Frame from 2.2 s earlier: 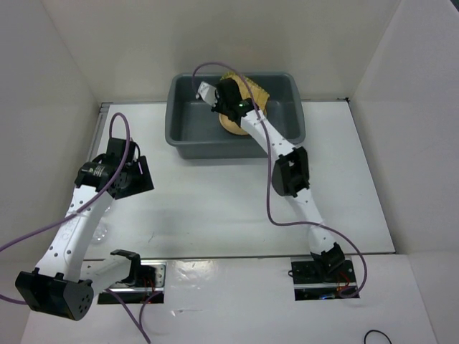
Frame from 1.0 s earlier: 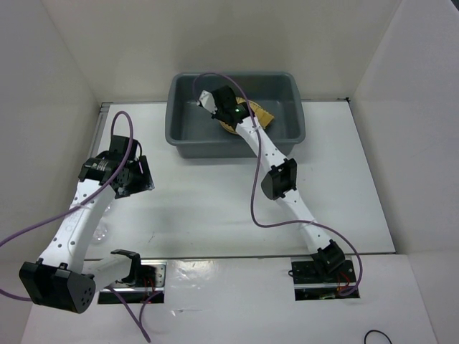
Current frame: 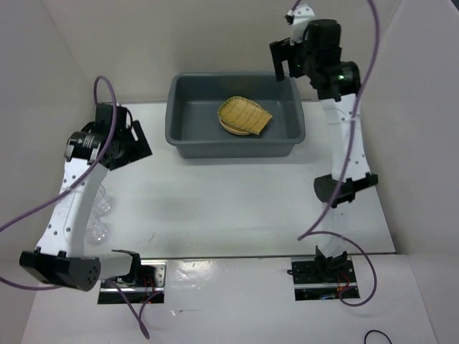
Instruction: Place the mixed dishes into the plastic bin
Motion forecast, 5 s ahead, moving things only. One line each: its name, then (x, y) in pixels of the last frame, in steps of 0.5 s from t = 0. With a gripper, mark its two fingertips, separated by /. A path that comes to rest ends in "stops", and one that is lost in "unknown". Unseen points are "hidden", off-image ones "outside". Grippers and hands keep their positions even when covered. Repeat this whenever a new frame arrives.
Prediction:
clear plastic cup: (100, 201) (100, 201) (100, 201) (100, 201) hidden hidden (191, 120) (195, 131) (198, 134) (196, 134) hidden
robot's left gripper: (125, 163)/(148, 154) (109, 186)/(132, 173) (101, 184)/(123, 172) (98, 192)/(120, 180) (113, 191)/(114, 190) (108, 95)/(108, 95) (196, 102)/(196, 102) (201, 132)/(201, 132) (197, 138)/(213, 136) (115, 118)/(138, 105) (91, 208)/(108, 193)
robot's right gripper: (274, 68)/(301, 57) (290, 178)/(314, 168) (297, 176)/(322, 167) (301, 183)/(325, 171) (299, 183)/(322, 171) (291, 184)/(314, 171) (291, 184)/(314, 170) (288, 186)/(310, 171) (287, 187)/(310, 171) (285, 188)/(307, 172) (282, 190)/(303, 173)

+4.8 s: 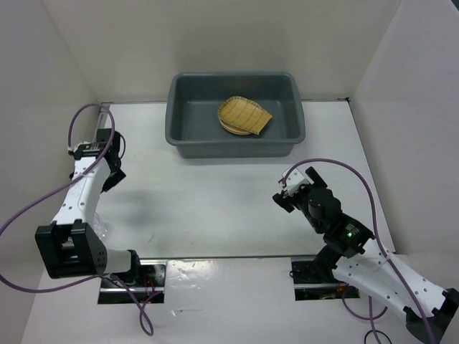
clear plastic cup: (91, 226) hidden hidden hidden hidden hidden (105, 148) (183, 118) (200, 118) (193, 122) (190, 121)
robot's left gripper: (93, 200)/(110, 186) (98, 214)/(113, 200) (93, 211)/(108, 197) (85, 211)/(99, 196) (87, 220)/(99, 204) (100, 215)/(102, 213) (96, 113)/(96, 113) (195, 89)/(195, 89) (208, 116)/(208, 116) (202, 118)/(202, 118) (186, 112)/(205, 108)

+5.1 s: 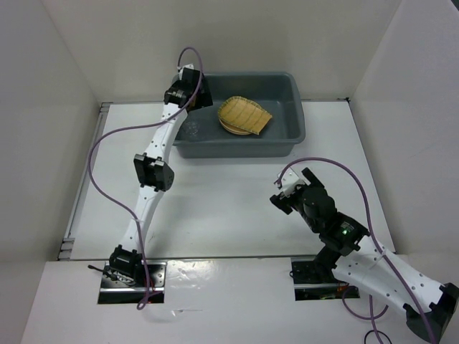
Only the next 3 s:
robot's left gripper: (186, 107)/(206, 102) (131, 63)/(153, 44) (118, 166)/(144, 153) (117, 180)/(141, 169) (116, 176)/(139, 165) stops
robot's right gripper: (281, 192)/(302, 175) (287, 188)/(309, 173) (316, 179)/(345, 171) (336, 185)/(368, 179) stops

